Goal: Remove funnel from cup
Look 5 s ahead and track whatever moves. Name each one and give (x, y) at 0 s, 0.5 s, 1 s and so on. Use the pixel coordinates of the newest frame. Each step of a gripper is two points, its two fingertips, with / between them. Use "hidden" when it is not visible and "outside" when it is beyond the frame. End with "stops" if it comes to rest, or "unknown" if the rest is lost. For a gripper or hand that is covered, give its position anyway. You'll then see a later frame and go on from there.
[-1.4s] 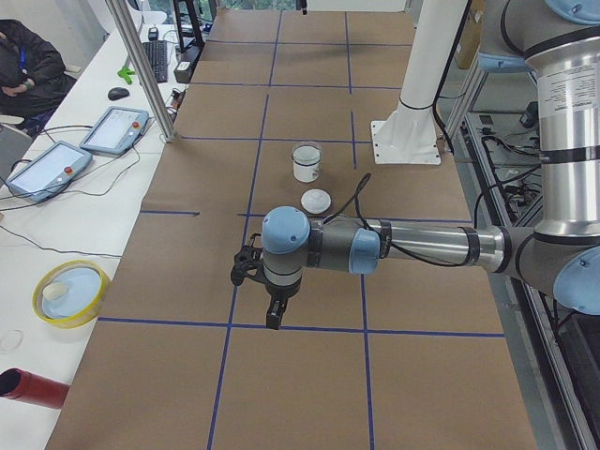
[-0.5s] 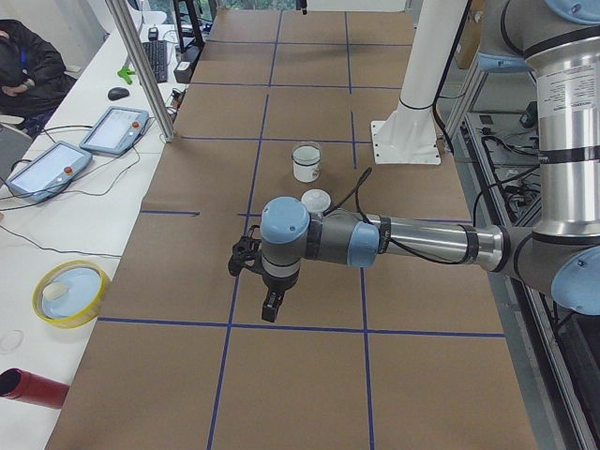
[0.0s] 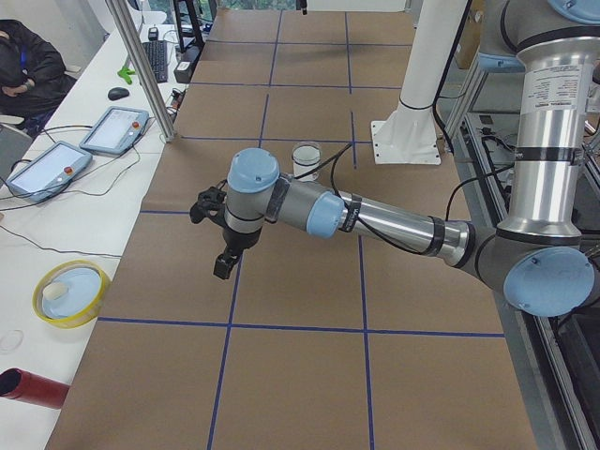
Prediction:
clear glass funnel: (307, 154) hidden hidden hidden hidden hidden (306, 154) (303, 151) (289, 138) (276, 125) (245, 142)
robot's left gripper: (226, 276)/(246, 249) (213, 254)/(235, 229) (232, 209)/(248, 187) (261, 178)/(270, 158) (288, 150)/(291, 132) (301, 147)/(301, 132) (304, 150)/(304, 138) (306, 144)/(306, 143) (307, 124)/(307, 124) (278, 108)/(278, 107) (235, 128)/(234, 127)

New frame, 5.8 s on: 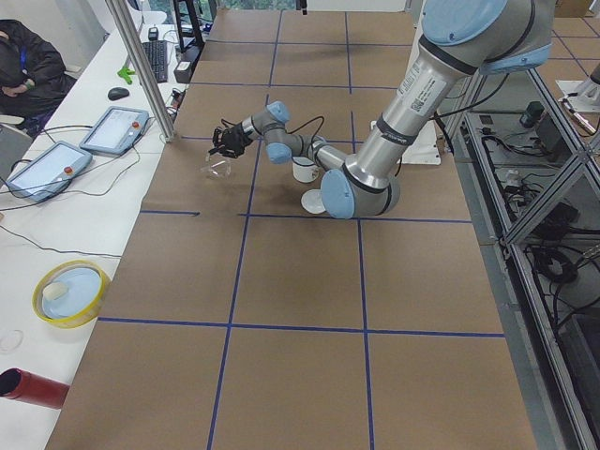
robot's left gripper: (212, 154)/(211, 153) (215, 159)/(208, 148) (229, 155)/(219, 133) (260, 156)/(257, 134) (286, 172)/(290, 154) (303, 189)/(307, 172) (310, 202)/(314, 184) (319, 203)/(322, 185) (319, 204)/(322, 186) (319, 204)/(321, 188) (318, 202)/(320, 192)

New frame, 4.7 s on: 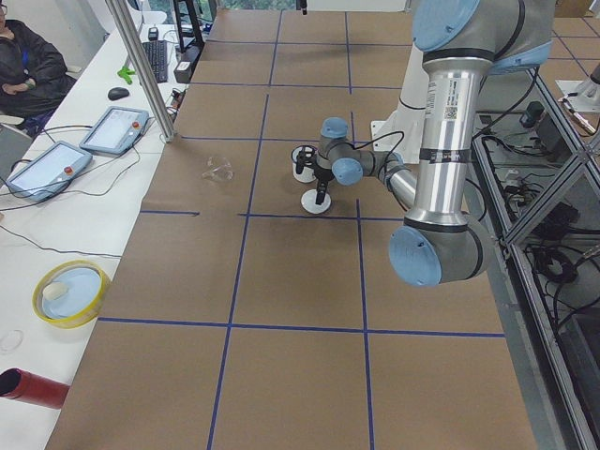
robot's left gripper: (319, 204)/(321, 189) (317, 202)/(319, 193) (313, 202)/(315, 192) (310, 203)/(312, 190) (309, 202)/(311, 190) (309, 201)/(310, 192) (310, 201)/(311, 191) (310, 201)/(311, 192) (311, 197)/(311, 196) (311, 201)/(311, 194) (314, 206)/(314, 191)

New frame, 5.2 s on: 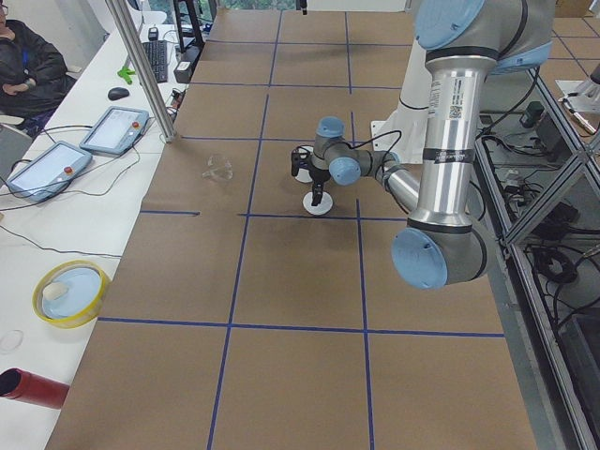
white round lid: (318, 202) (317, 199) (317, 192) (313, 165) (311, 160) (308, 155) stops
robot's left gripper: (315, 206)/(315, 191) (316, 202)/(316, 194) (316, 191)/(316, 184) (311, 162)/(312, 155) (303, 147)/(303, 141) (301, 148)/(301, 141) (304, 149)/(304, 143) (305, 151)/(305, 145) (305, 152)/(304, 146) (305, 154)/(304, 141) (279, 154)/(284, 137)

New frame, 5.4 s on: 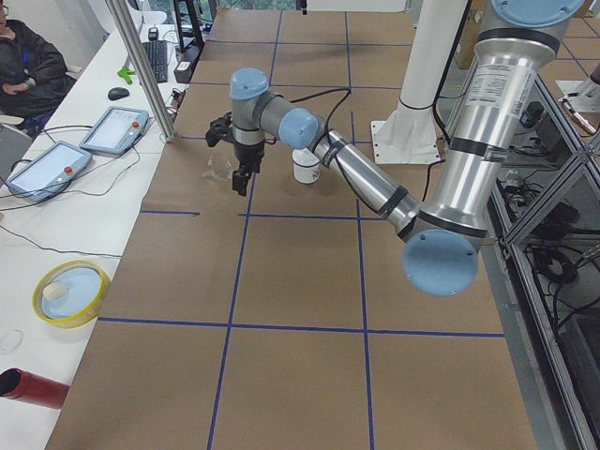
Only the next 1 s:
robot's left gripper: (244, 195)/(257, 174) (258, 281)/(270, 251) (279, 318)/(289, 285)

